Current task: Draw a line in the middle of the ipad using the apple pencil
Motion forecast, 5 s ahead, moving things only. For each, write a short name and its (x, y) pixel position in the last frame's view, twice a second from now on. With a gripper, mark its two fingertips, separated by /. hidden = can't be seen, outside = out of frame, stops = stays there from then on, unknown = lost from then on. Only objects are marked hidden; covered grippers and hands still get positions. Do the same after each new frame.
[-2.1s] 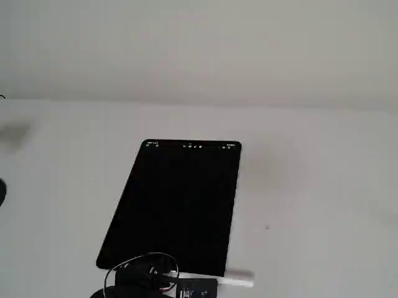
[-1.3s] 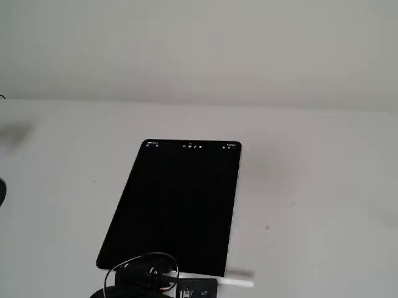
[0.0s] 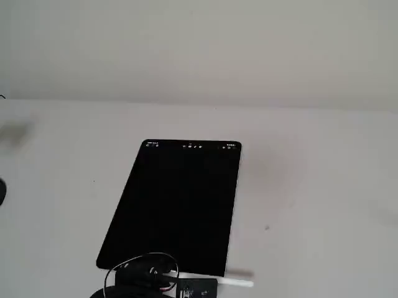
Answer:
white Apple Pencil: (201, 278) (192, 240) (161, 185) (172, 161) (178, 142) (180, 139) (179, 141) (178, 145) (175, 156) (171, 170) (170, 174)
black robot gripper: (160, 276)/(161, 270) (158, 255)/(155, 249) (156, 215)/(150, 213) (172, 189)/(166, 189) (182, 169)/(175, 169) (186, 165)/(179, 165) (185, 167)/(179, 167) (184, 170)/(178, 171) (179, 182)/(173, 182) (173, 198)/(167, 197) (172, 202)/(166, 202)

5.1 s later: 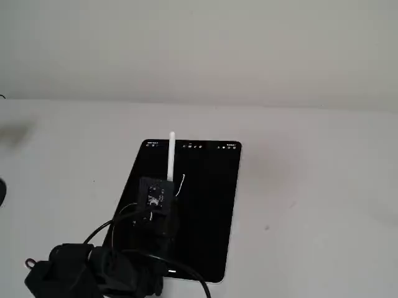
white Apple Pencil: (170, 174) (171, 174) (177, 165) (187, 169) (188, 211) (188, 247) (190, 262) stops
black robot gripper: (172, 202)/(165, 202) (172, 203)/(166, 202) (169, 192)/(164, 190) (160, 188)/(156, 183) (152, 220)/(151, 214) (152, 254)/(152, 247) (152, 267)/(152, 261) stops

